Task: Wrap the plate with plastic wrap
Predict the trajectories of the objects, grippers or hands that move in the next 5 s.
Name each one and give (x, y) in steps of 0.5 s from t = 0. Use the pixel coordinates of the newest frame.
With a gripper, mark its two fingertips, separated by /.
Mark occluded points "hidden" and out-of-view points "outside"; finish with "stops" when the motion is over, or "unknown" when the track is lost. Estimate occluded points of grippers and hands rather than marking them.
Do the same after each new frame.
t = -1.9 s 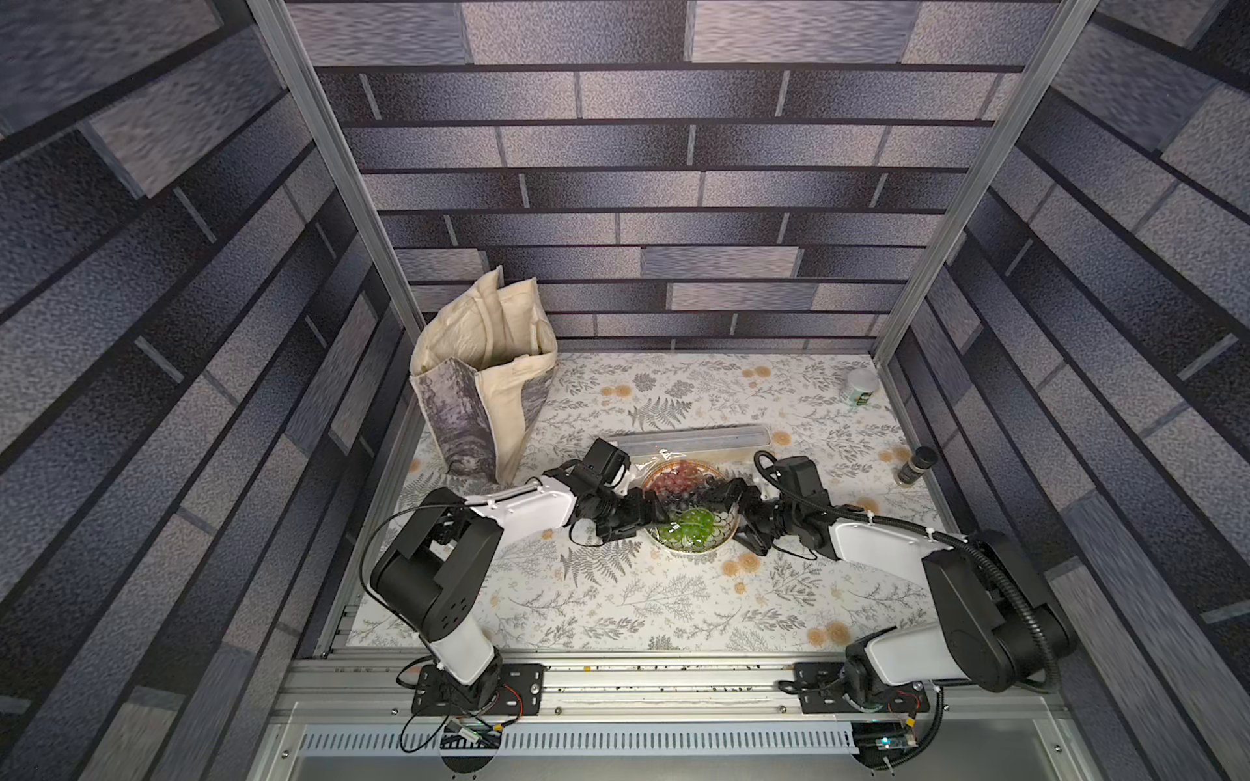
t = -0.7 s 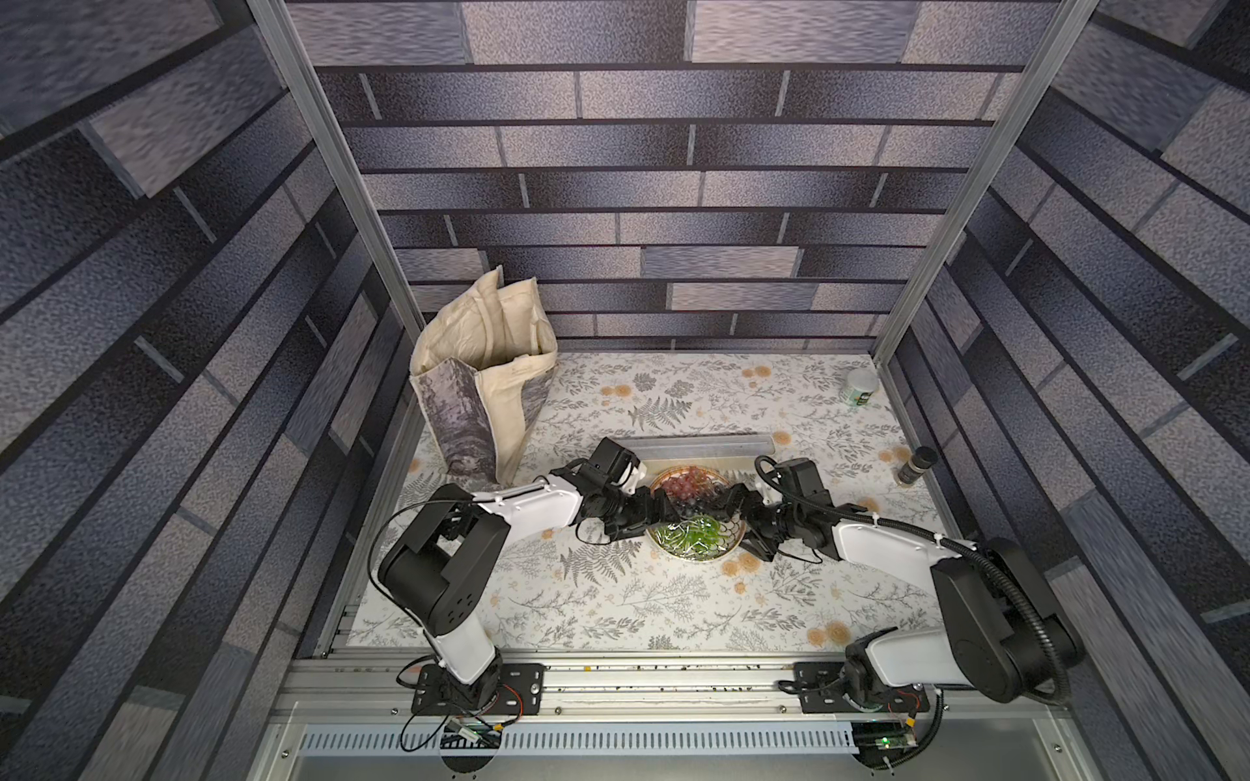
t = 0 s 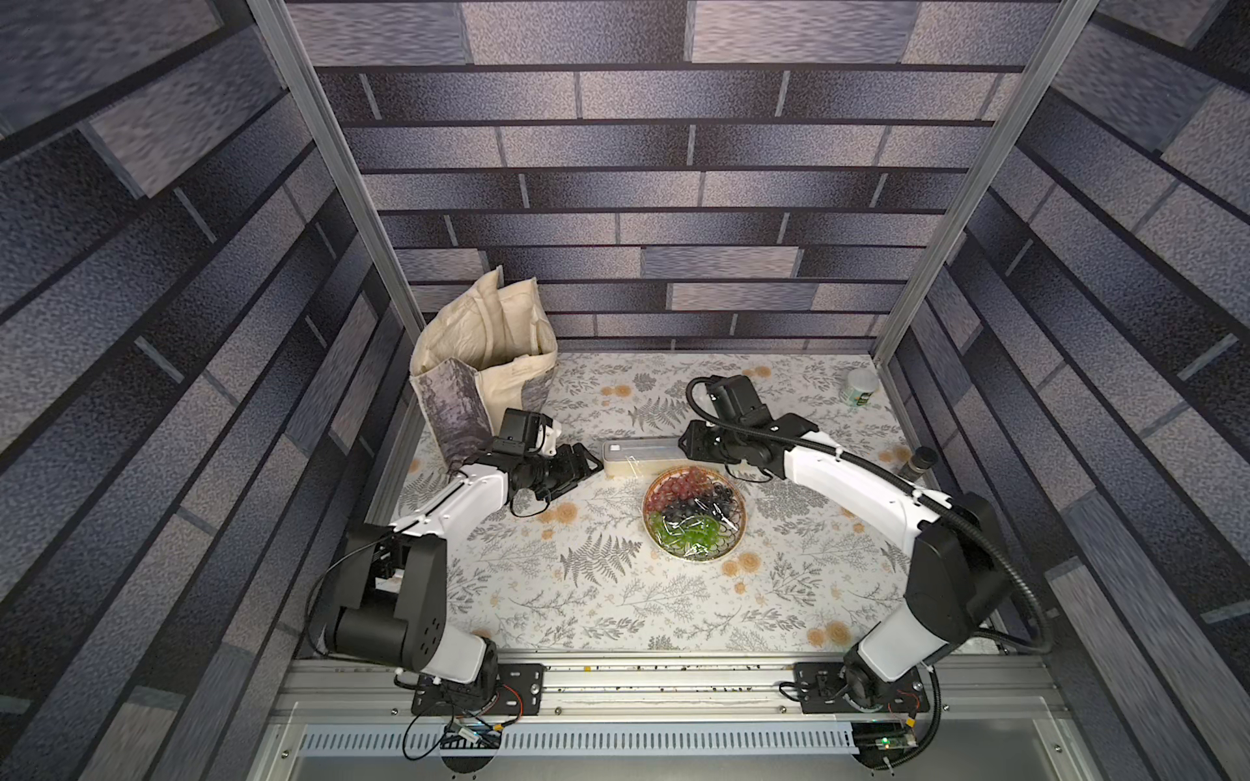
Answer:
robot's left gripper: (577, 483)/(602, 466) (585, 459)/(604, 445) stops
robot's right gripper: (679, 443)/(693, 445) (628, 433)/(639, 431) (609, 437)/(622, 432) (608, 440)/(621, 435) (608, 441)/(621, 435) (610, 442)/(623, 436) (620, 442)/(634, 435) (639, 442)/(653, 435) (658, 438)/(673, 432) (684, 437)/(700, 431) (676, 430)/(693, 425)

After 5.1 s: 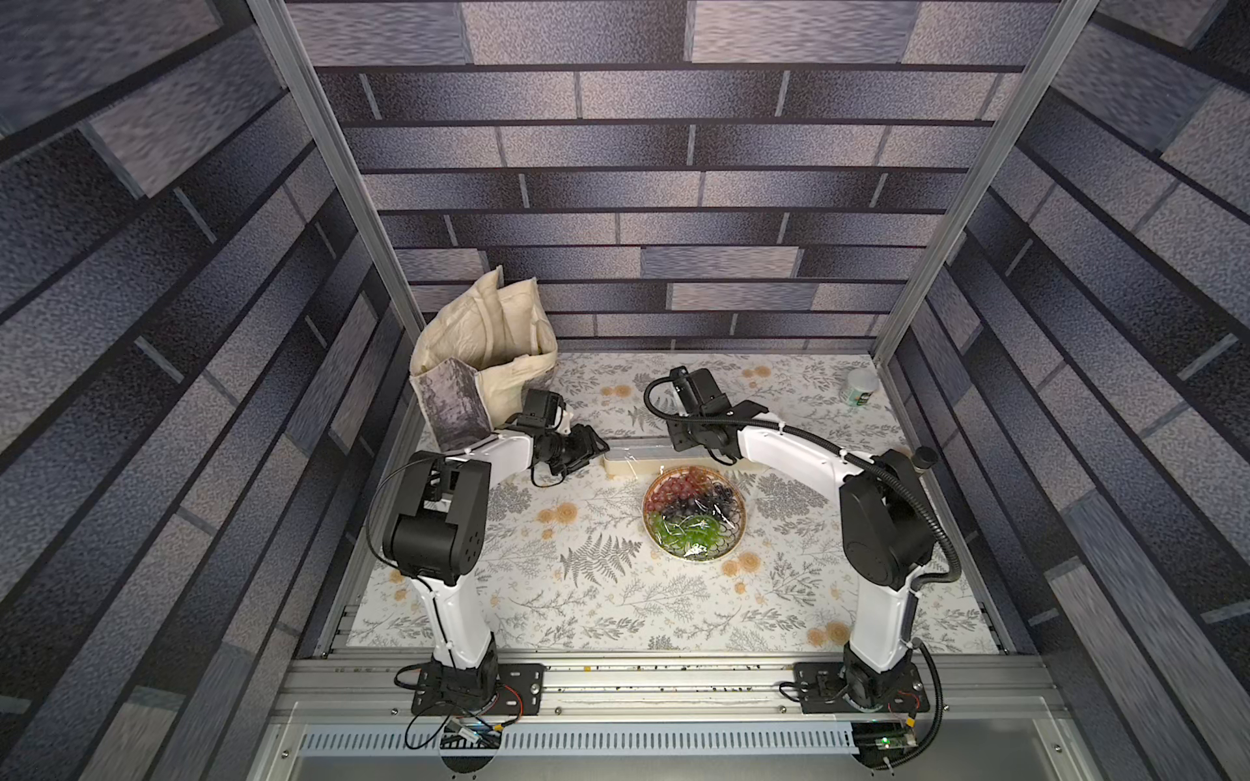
robot's left gripper: (590, 462)/(609, 449) (590, 461)/(609, 449) (590, 461)/(609, 449) (590, 461)/(609, 449) (590, 462)/(608, 449) (590, 461)/(608, 449) (587, 462)/(609, 448) (587, 462)/(616, 444) (613, 469)/(640, 450) (597, 450)/(624, 433) (659, 455)/(690, 452)
robot's right gripper: (672, 429)/(689, 423) (670, 438)/(686, 432) (673, 440)/(689, 434) (691, 438)/(708, 432) (718, 437)/(735, 433) (742, 437)/(761, 434) (761, 437)/(783, 436) (747, 440)/(786, 453) (733, 441)/(757, 465) (744, 424)/(769, 445) (729, 452)/(746, 474)

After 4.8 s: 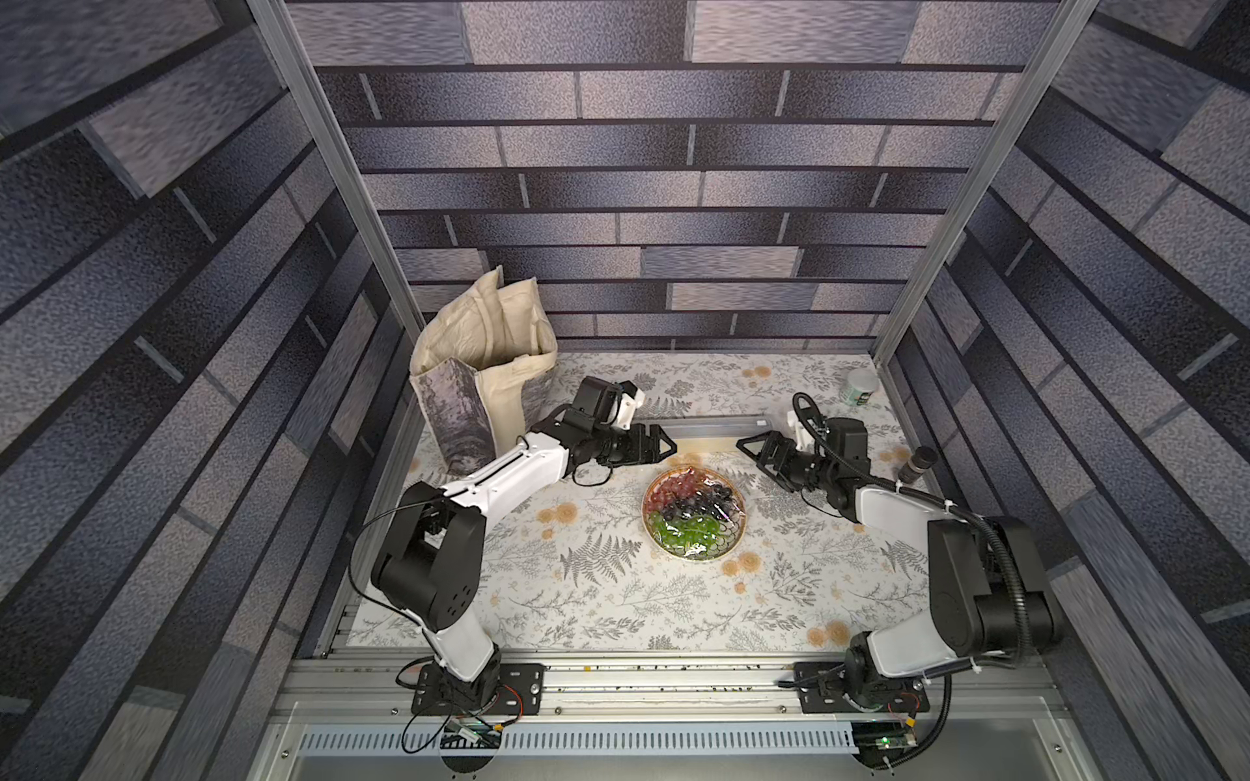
plate of grapes and greens: (693, 512) (693, 512) (693, 514) (684, 523) (683, 524) (681, 525) (676, 522) (676, 521) (676, 522) (676, 524) (674, 533)
robot's left gripper: (642, 453)/(673, 448) (655, 469)/(686, 466) (647, 488)/(677, 482) (646, 498)/(674, 486) (625, 489)/(652, 476) (642, 508)/(671, 496) (624, 487)/(652, 473) (606, 525)/(636, 509) (617, 546)/(645, 529) (628, 549)/(654, 532) (633, 552)/(658, 535)
robot's right gripper: (738, 443)/(757, 463) (715, 458)/(731, 480) (706, 468)/(721, 491) (697, 480)/(711, 505) (711, 492)/(737, 516) (693, 507)/(720, 533) (698, 509)/(727, 533) (680, 459)/(708, 451) (645, 479)/(664, 469) (645, 489)/(664, 479) (645, 497)/(666, 492)

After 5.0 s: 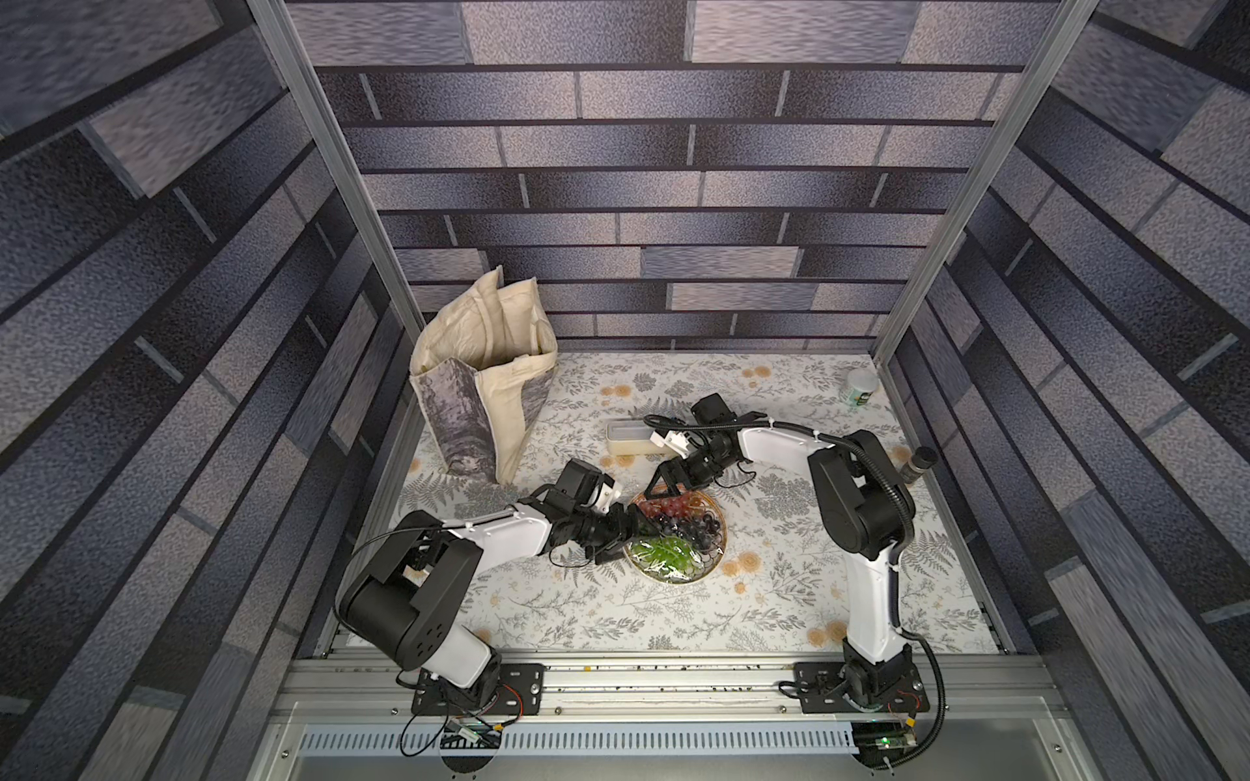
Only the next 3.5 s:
robot's left gripper: (633, 552)/(658, 535) (631, 550)/(657, 532) (636, 554)/(661, 537) (613, 539)/(641, 519) (492, 475)/(530, 451) (458, 476)/(503, 460) (484, 463)/(529, 460) unknown
robot's right gripper: (645, 498)/(666, 493) (687, 468)/(717, 469) (679, 507)/(709, 517) (705, 492)/(738, 506) (782, 458)/(829, 462) (782, 470)/(828, 469) (793, 455)/(839, 458) unknown

